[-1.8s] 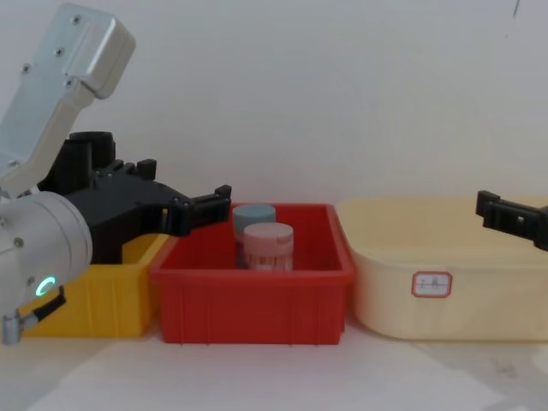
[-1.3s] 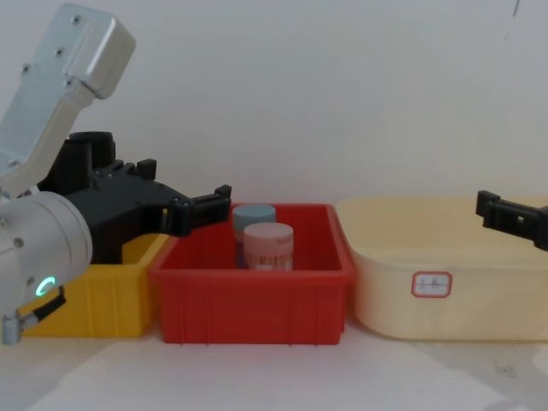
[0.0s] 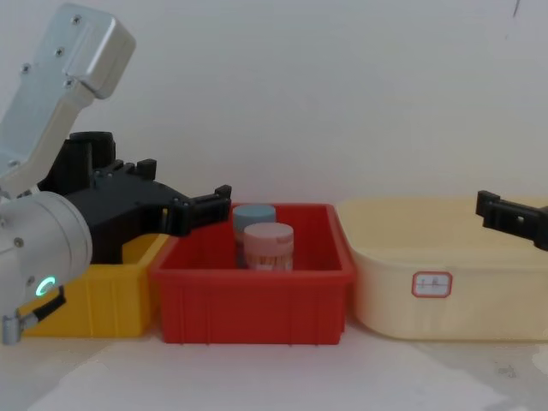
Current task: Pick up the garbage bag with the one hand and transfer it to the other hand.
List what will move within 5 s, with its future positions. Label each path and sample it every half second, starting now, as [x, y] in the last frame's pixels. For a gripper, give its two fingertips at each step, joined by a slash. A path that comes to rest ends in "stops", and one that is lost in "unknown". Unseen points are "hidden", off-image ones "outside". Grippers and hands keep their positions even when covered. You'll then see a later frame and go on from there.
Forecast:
left gripper: [225, 200]/[149, 171] [230, 202]/[154, 172] [199, 196]/[129, 171] [93, 133]/[21, 125] [82, 148]/[12, 142] [70, 163]/[3, 159] [73, 185]/[10, 180] [79, 203]/[17, 197] [80, 215]/[17, 208] [89, 224]/[27, 216] [102, 220]/[39, 214]

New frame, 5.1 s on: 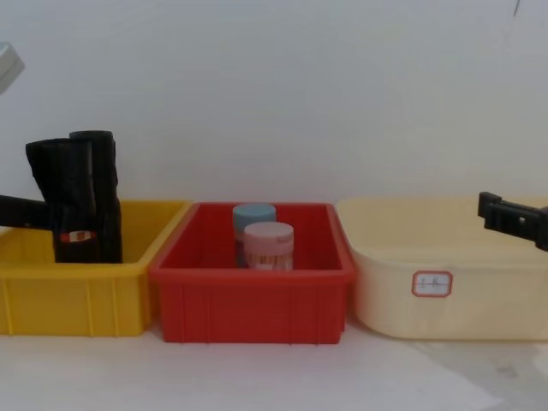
left gripper: [105, 219]/[42, 213] [114, 219]/[52, 212] [122, 218]/[62, 211] [119, 218]/[68, 211] [116, 218]/[73, 212] stops
right gripper: [485, 206]/[546, 199] [485, 206]/[546, 199] [485, 206]/[546, 199] [469, 195]/[537, 187] [453, 184]/[526, 174] [416, 177]/[484, 167] [346, 177]/[398, 168] [301, 188]/[346, 176] [268, 205]/[311, 191] [257, 212]/[298, 198] [251, 222]/[291, 208]

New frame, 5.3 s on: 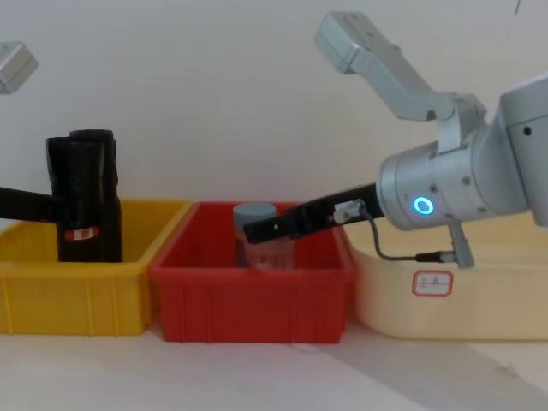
black garbage bag roll: [80, 218] [80, 218] [80, 218] [80, 218] [80, 218] [80, 218] [80, 218] [80, 218] [80, 218] [80, 218] [92, 191]
pink-lidded toothpick jar: [269, 267] [269, 267] [269, 267] [267, 267] [266, 260] [275, 224] [330, 134] [418, 92] [471, 152] [486, 229] [492, 258]
left gripper: [114, 218]/[77, 212] [114, 218]/[77, 212] [114, 218]/[77, 212] [114, 218]/[77, 212] [114, 218]/[77, 212] [114, 218]/[77, 212] [114, 218]/[77, 212] [114, 218]/[77, 212] [114, 218]/[77, 212] [114, 218]/[77, 212] [124, 191]/[87, 187]
right gripper: [247, 234]/[287, 218] [237, 241]/[274, 224] [231, 246]/[266, 228] [233, 246]/[262, 231] [238, 237]/[261, 226] [248, 199]/[275, 190] [307, 108]/[337, 104] [394, 67]/[429, 63] [444, 132]/[493, 114] [443, 172]/[509, 149] [442, 189]/[515, 162]

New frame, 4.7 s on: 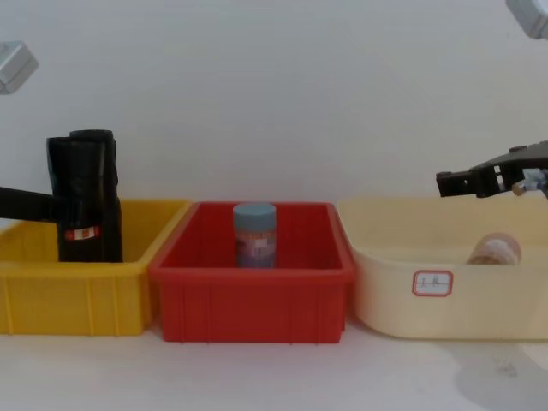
black garbage bag roll: [80, 218] [100, 174] [131, 102] [167, 76] [198, 96] [215, 128] [223, 133] [230, 131] [237, 126] [242, 128] [245, 130]
left gripper: [114, 218]/[77, 212] [131, 174]/[94, 170] [164, 104]/[127, 102] [199, 75]/[163, 75] [230, 97]/[197, 95] [247, 131]/[215, 126] [256, 137]/[224, 132] [263, 136]/[231, 131] [271, 131]/[240, 127] [275, 132]/[244, 128] [278, 134]/[248, 130]
right gripper: [442, 184]/[515, 158] [443, 192]/[515, 165] [441, 190]/[513, 164] [411, 164]/[482, 134] [384, 150]/[453, 115] [355, 147]/[424, 114] [314, 119]/[375, 98] [276, 89]/[328, 79] [260, 83]/[309, 74] [247, 69]/[295, 61] [228, 65]/[274, 58]

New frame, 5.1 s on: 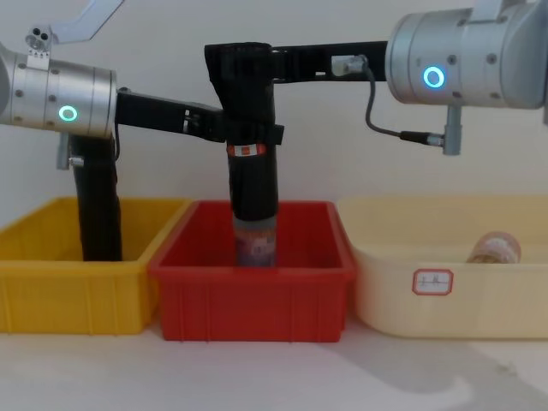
black garbage bag roll: [246, 130] [246, 130] [248, 128] [251, 126] [254, 125] [256, 125] stops
left gripper: [279, 134]/[248, 130] [280, 134]/[250, 130] [282, 132]/[251, 128] [284, 130]/[254, 126] [288, 129]/[257, 125] stops
right gripper: [224, 64]/[270, 57] [213, 65]/[254, 58] [205, 66]/[243, 59] [195, 65]/[230, 58] [190, 60]/[223, 55] [191, 58]/[220, 53] [196, 56]/[218, 53] [198, 55]/[217, 53] [199, 55]/[217, 53] [199, 56]/[217, 54] [203, 61]/[221, 58]

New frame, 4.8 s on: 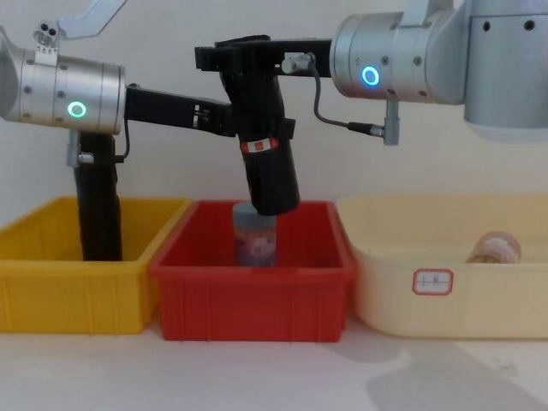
right gripper: [200, 59]/[218, 56] [207, 65]/[225, 62] [212, 53]/[230, 51] [216, 42]/[234, 42] [217, 40]/[235, 40] [211, 39]/[239, 39] [207, 42]/[245, 39] [203, 44]/[247, 39] [202, 46]/[246, 41] [203, 48]/[243, 44] [205, 50]/[233, 47]

